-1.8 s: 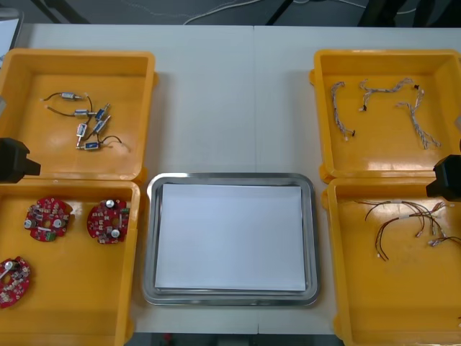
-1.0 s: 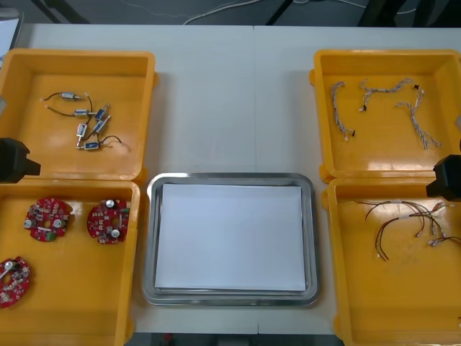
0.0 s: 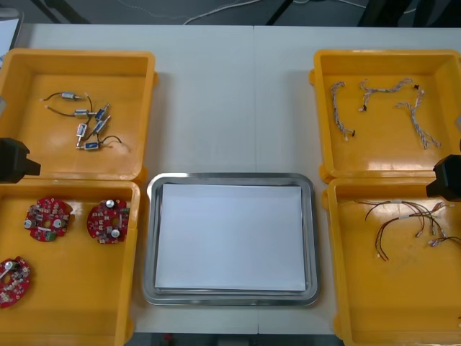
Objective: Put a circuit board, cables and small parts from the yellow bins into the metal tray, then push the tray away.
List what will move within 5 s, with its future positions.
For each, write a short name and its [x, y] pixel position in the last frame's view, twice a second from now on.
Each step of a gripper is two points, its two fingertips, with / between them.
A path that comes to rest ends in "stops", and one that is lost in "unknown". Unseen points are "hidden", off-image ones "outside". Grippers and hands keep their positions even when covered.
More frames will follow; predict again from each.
left gripper: [40, 166]/[39, 173] [40, 166]/[39, 173] [42, 169]/[40, 177] [25, 180]/[24, 188] [8, 201]/[7, 209] [14, 219]/[14, 226] outside [10, 254]/[12, 261] [11, 255]/[13, 262] [12, 256]/[14, 263] [18, 254]/[20, 261]
right gripper: [426, 187]/[428, 195] [426, 187]/[428, 195] [426, 187]/[428, 195] [436, 192]/[436, 199] [438, 195]/[437, 201] [440, 202]/[439, 207] [437, 216]/[437, 221] [431, 225]/[446, 247] [430, 230]/[447, 256] [426, 236]/[441, 258] [423, 240]/[431, 252]

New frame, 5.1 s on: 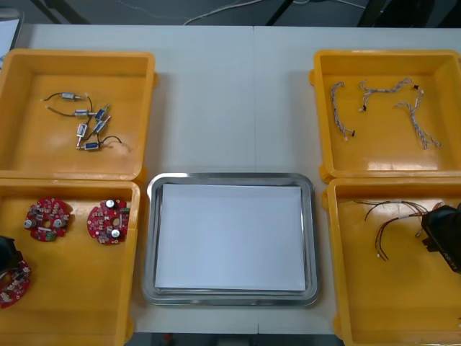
red round circuit board: [9, 282] [8, 284] [10, 285] [17, 285] [45, 277] [66, 272] stops
red, black and yellow cable: [454, 252] [439, 257] [426, 259] [419, 258] stops
left gripper: [19, 253]/[22, 260] [20, 255]/[22, 262] [23, 256]/[25, 264] [29, 255]/[31, 263] [56, 251]/[58, 259] [79, 246]/[81, 253] [79, 245]/[81, 253] [53, 244]/[54, 251] [24, 229]/[23, 238] [25, 214]/[29, 230] [40, 209]/[50, 236]
right gripper: [423, 241]/[429, 250] [408, 240]/[415, 249] [395, 238]/[406, 252] [384, 236]/[403, 260] [398, 235]/[408, 251] [414, 234]/[417, 241] [421, 238]/[426, 245] [424, 250]/[429, 257] [423, 256]/[428, 263] [417, 258]/[422, 265] [416, 260]/[421, 267]

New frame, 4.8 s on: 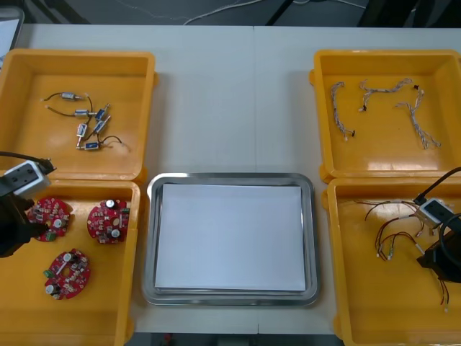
red round circuit board: [68, 274] [68, 274] [68, 274] [68, 274] [68, 274] [68, 274] [68, 274] [68, 274] [68, 274] [67, 269] [68, 263]
red, black and yellow cable: [418, 257] [418, 257] [418, 257] [418, 257] [426, 249] [433, 240] [439, 231] [431, 225] [410, 225] [401, 224] [398, 224]
left gripper: [33, 203]/[47, 228] [50, 219]/[55, 247] [41, 222]/[43, 251] [26, 222]/[27, 252] [32, 220]/[32, 247] [36, 232]/[36, 259] [40, 244]/[39, 270] [43, 253]/[42, 279] [50, 258]/[49, 283] [58, 263]/[57, 282] [58, 269]/[57, 280]
right gripper: [418, 259]/[423, 267] [414, 261]/[419, 268] [417, 259]/[421, 265] [422, 257]/[425, 262] [433, 245]/[436, 250] [442, 236]/[442, 241] [451, 227]/[449, 232] [444, 220]/[441, 225] [420, 217]/[417, 222] [410, 216]/[407, 221] [408, 216]/[405, 221]

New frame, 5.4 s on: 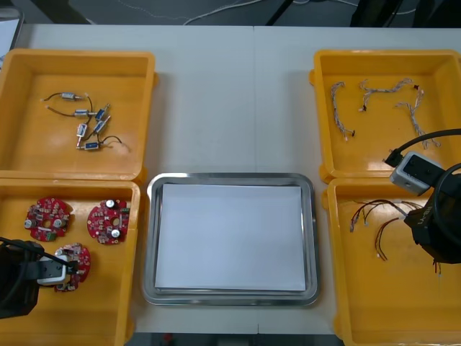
red round circuit board: [69, 267] [66, 271] [70, 243] [73, 214] [103, 216] [126, 222] [148, 233] [169, 243] [184, 249] [185, 251] [187, 253]
left gripper: [58, 275]/[57, 285] [54, 279]/[52, 289] [56, 251]/[54, 261] [62, 228]/[68, 237] [94, 227]/[101, 236] [121, 233]/[128, 241] [145, 243]/[152, 251] [167, 253]/[175, 259] [181, 259]/[189, 265] [182, 261]/[191, 266] [183, 263]/[192, 268]

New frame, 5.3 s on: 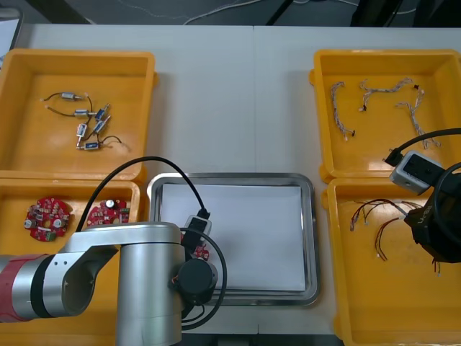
red, black and yellow cable: [398, 223] [398, 223] [398, 223] [399, 224] [401, 224] [376, 229] [330, 236] [291, 250] [269, 261] [260, 267] [258, 267]
left gripper: [184, 265]/[192, 269] [180, 263]/[197, 270] [178, 260]/[203, 268] [183, 244]/[209, 253] [182, 215]/[208, 226] [158, 164]/[179, 181] [141, 130]/[151, 151] [91, 106]/[98, 130] [76, 104]/[82, 128] [78, 116]/[84, 140] [75, 125]/[80, 149]
right gripper: [408, 216]/[405, 221] [408, 216]/[405, 221] [408, 216]/[405, 221] [408, 216]/[405, 221] [411, 216]/[408, 221] [383, 220]/[381, 226] [333, 226]/[331, 231] [293, 240]/[292, 245] [269, 251]/[269, 257] [261, 256]/[260, 263] [259, 252]/[257, 268]

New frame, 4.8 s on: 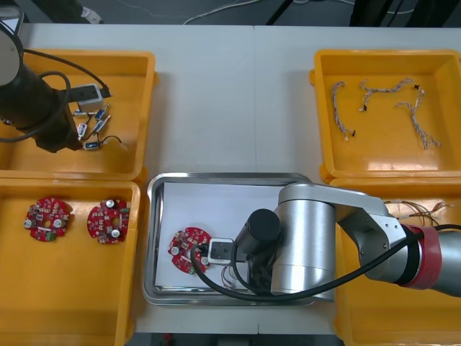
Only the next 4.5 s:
left gripper: [75, 124]/[80, 148] [77, 129]/[82, 152] [83, 135]/[88, 158] [89, 137]/[93, 161] [89, 139]/[93, 161] [90, 139]/[94, 160] [91, 139]/[95, 159] [93, 140]/[97, 155] [94, 141]/[97, 151] [95, 139]/[98, 149]
right gripper: [259, 256]/[258, 263] [258, 247]/[255, 270] [267, 231]/[262, 255] [305, 199]/[298, 222] [359, 172]/[350, 195] [399, 164]/[387, 186] [415, 146]/[408, 167] [427, 126]/[419, 145] [427, 96]/[420, 116] [427, 89]/[421, 107]

